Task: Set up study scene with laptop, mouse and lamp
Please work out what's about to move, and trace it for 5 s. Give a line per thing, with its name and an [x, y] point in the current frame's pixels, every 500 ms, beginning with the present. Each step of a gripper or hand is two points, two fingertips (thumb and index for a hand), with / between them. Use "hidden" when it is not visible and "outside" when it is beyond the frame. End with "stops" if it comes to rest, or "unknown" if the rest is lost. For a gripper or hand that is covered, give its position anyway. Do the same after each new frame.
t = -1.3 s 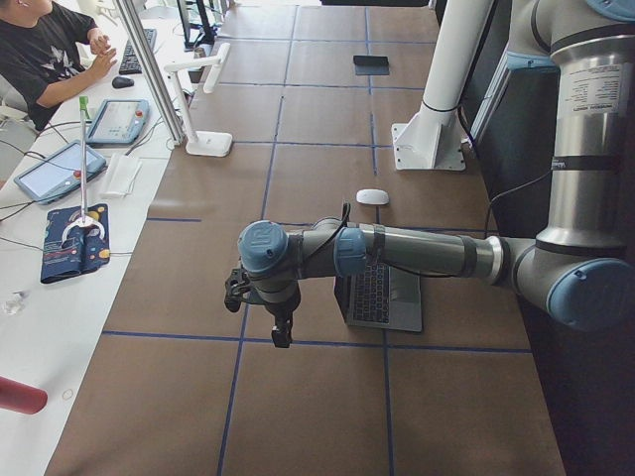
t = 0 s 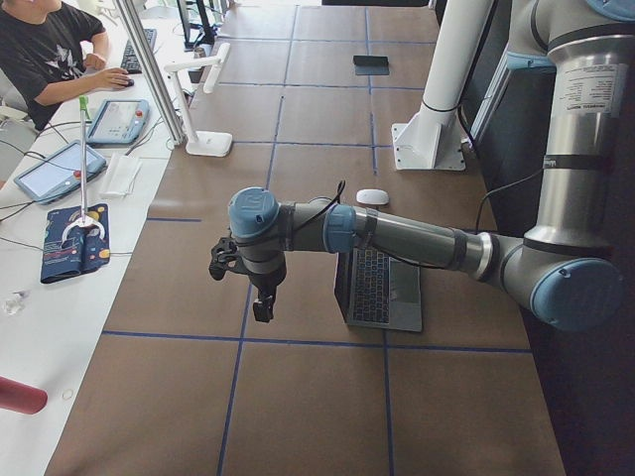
grey open laptop: [375, 281] [375, 281] [375, 281] [375, 281] [375, 281] [375, 281] [375, 275] [375, 266] [352, 237] [327, 208] [295, 183]
hand on the right: [95, 64]/[87, 65] [96, 64]/[88, 65] [97, 64]/[88, 65] [97, 63]/[88, 64] [97, 63]/[88, 64] [97, 63]/[88, 64] [97, 63]/[88, 64] [97, 63]/[88, 64] [97, 63]/[88, 64] [103, 59]/[97, 59] [122, 41]/[126, 39]
robot's left gripper: [270, 316]/[279, 281] [264, 293]/[276, 260] [269, 254]/[288, 228] [294, 232]/[321, 215] [306, 228]/[338, 220] [323, 239]/[354, 231] [332, 247]/[353, 242] [335, 235]/[337, 234] [323, 201]/[325, 201] [298, 162]/[299, 162] [264, 138]/[265, 138]

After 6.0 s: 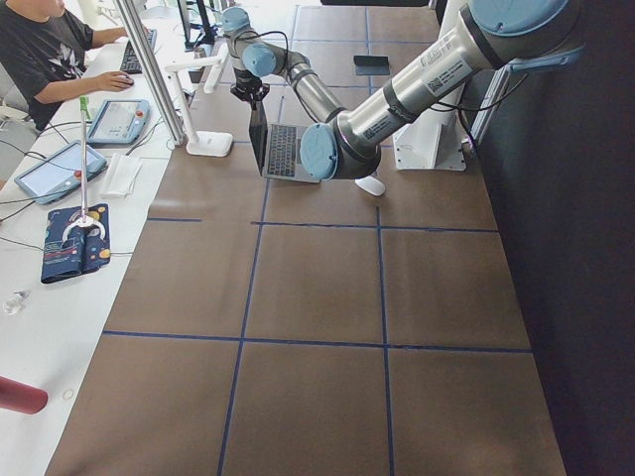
hand on the left: [123, 76]/[134, 80] [123, 76]/[134, 80] [123, 76]/[133, 80] [123, 76]/[133, 80] [123, 76]/[134, 80] [123, 76]/[134, 80] [123, 76]/[134, 80] [123, 76]/[134, 80] [116, 72]/[124, 73] [102, 69]/[106, 68] [78, 79]/[81, 81]
hand on the right: [131, 36]/[139, 32] [131, 36]/[139, 32] [131, 37]/[139, 33] [131, 38]/[139, 34] [132, 39]/[140, 35] [132, 39]/[140, 35] [132, 39]/[140, 35] [132, 39]/[140, 35] [130, 38]/[137, 33] [124, 39]/[131, 35] [110, 48]/[119, 46]
robot's left gripper: [253, 109]/[256, 109] [244, 106]/[261, 106] [242, 124]/[269, 124] [242, 167]/[272, 157] [248, 247]/[275, 224] [285, 321]/[307, 289] [294, 328]/[311, 293] stops
robot's right gripper: outside outside outside [320, 1]/outside [323, 9]/[319, 3] [343, 16]/[343, 10] [349, 39]/[350, 33] [358, 53]/[358, 46] [365, 55]/[363, 50] [367, 59]/[366, 55] [365, 57]/[365, 57]

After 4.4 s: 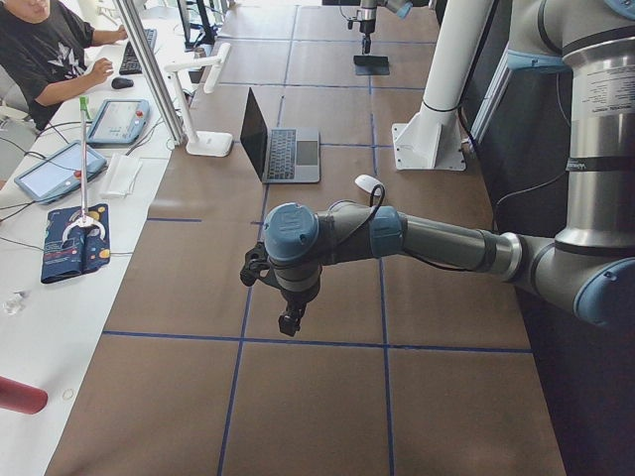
black mouse pad: [371, 65] [371, 65] [356, 64] [339, 71] [324, 83] [309, 95] [303, 102] [303, 105] [303, 109] stops
hand on the left: [108, 66]/[113, 64] [84, 76]/[88, 77] [71, 86]/[75, 90] outside outside outside outside outside outside outside outside
hand on the right: [128, 37]/[134, 32] [114, 46]/[122, 43] [108, 49]/[118, 47] [99, 59]/[109, 57] [86, 75]/[95, 73] [72, 90]/[81, 88] [67, 95]/[75, 93] stops
robot's left gripper: [296, 327]/[312, 291] [297, 328]/[313, 292] [297, 327]/[312, 291] [296, 324]/[312, 288] [295, 322]/[310, 286] [294, 321]/[309, 285] [294, 319]/[309, 283] [294, 315]/[309, 279] stops
robot's right gripper: [367, 58]/[366, 54] [366, 58]/[366, 57] [355, 51]/[355, 51] [319, 59]/[319, 59] [293, 75]/[294, 74] [297, 86]/[297, 86] [298, 90]/[299, 90] [296, 91]/[296, 91] [298, 97]/[298, 97] [301, 97]/[301, 93] [298, 92]/[301, 82]

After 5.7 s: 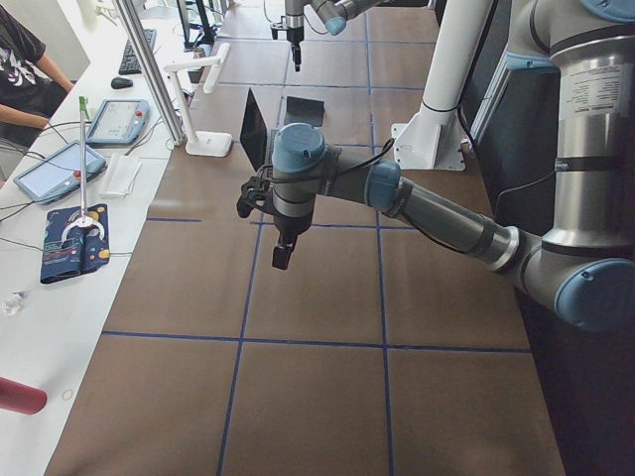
white computer mouse: hidden [370, 185] [370, 185] [370, 185] [370, 185] [370, 185] [370, 185] [368, 182] [361, 170] [354, 158] [345, 144]
robot's left gripper: [284, 267]/[297, 235] [275, 212]/[294, 190] [298, 183]/[317, 168] [332, 175]/[349, 163] [354, 177]/[370, 165] [361, 180]/[376, 168] [366, 187]/[381, 174] [366, 190]/[381, 178] [368, 187]/[379, 179] [362, 173]/[372, 165] [339, 150]/[349, 142]
robot's right gripper: [300, 70]/[298, 60] [311, 33]/[305, 24] [326, 11]/[318, 3] stops

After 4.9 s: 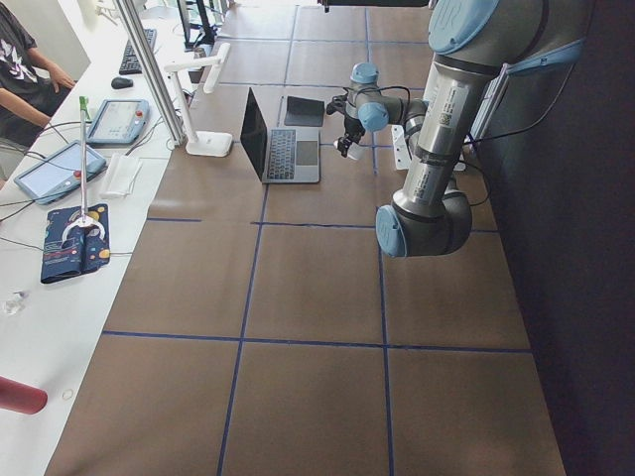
white computer mouse: [349, 149] [334, 130] [320, 111] [307, 97] [301, 92] [300, 99] [299, 106] stops
robot's left gripper: [345, 156]/[355, 147] [330, 139]/[337, 129] [321, 121]/[325, 112] [310, 104]/[312, 95] [303, 99]/[305, 90] [300, 100]/[302, 87] [298, 97]/[301, 83] [297, 116]/[304, 102] [302, 163]/[313, 146] [302, 230]/[314, 208] [315, 307]/[324, 275]

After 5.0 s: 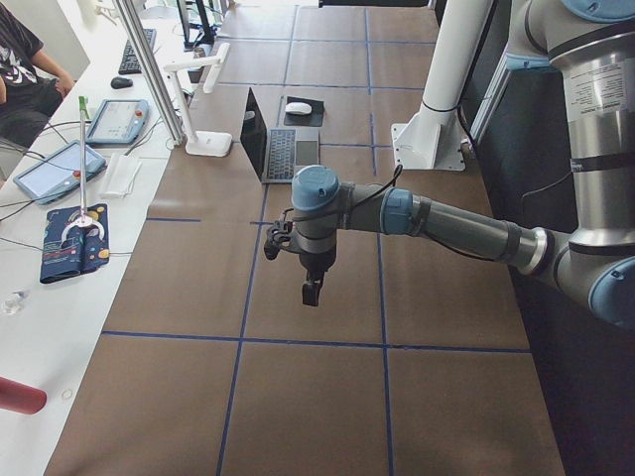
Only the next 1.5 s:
robot's left gripper: [316, 310]/[325, 278] [322, 340]/[328, 306] [310, 328]/[318, 294] [310, 326]/[318, 292]

